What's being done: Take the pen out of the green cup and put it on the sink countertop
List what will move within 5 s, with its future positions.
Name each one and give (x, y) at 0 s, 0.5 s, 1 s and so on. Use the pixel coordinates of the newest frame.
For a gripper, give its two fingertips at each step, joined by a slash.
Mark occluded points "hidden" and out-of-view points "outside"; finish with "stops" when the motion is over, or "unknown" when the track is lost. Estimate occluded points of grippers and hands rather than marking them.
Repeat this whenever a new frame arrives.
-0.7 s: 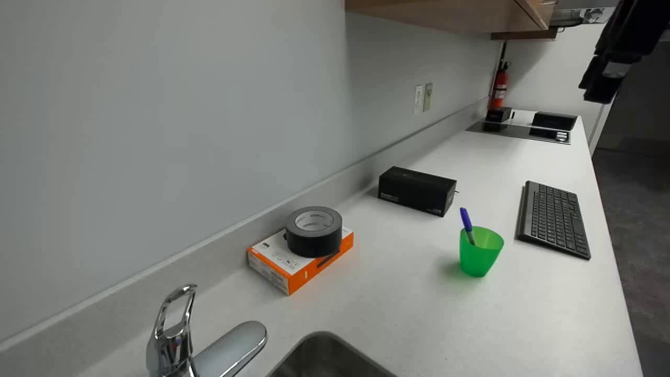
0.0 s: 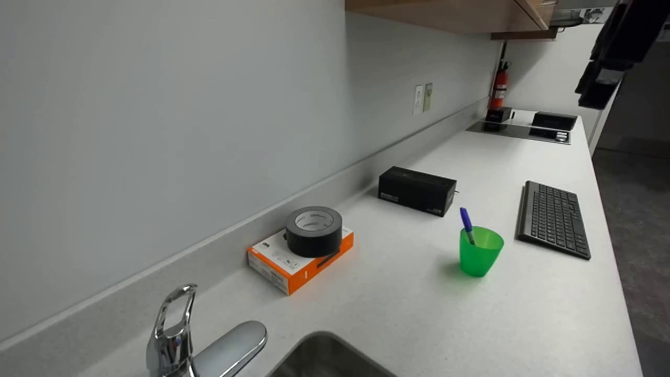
gray pen with blue cap: (472, 239) (472, 239) (472, 239) (472, 239) (472, 239) (473, 239) (476, 237) (481, 234) (494, 227) (505, 224) (501, 283)
black robot gripper: (590, 107)/(583, 93) (545, 172)/(544, 156) (518, 213)/(519, 195) (508, 219)/(510, 201) (487, 225)/(489, 208) (467, 224)/(466, 210) (468, 219)/(467, 210) (470, 213)/(471, 207) (483, 201)/(484, 195) (494, 194)/(495, 187) (478, 258)/(478, 250)

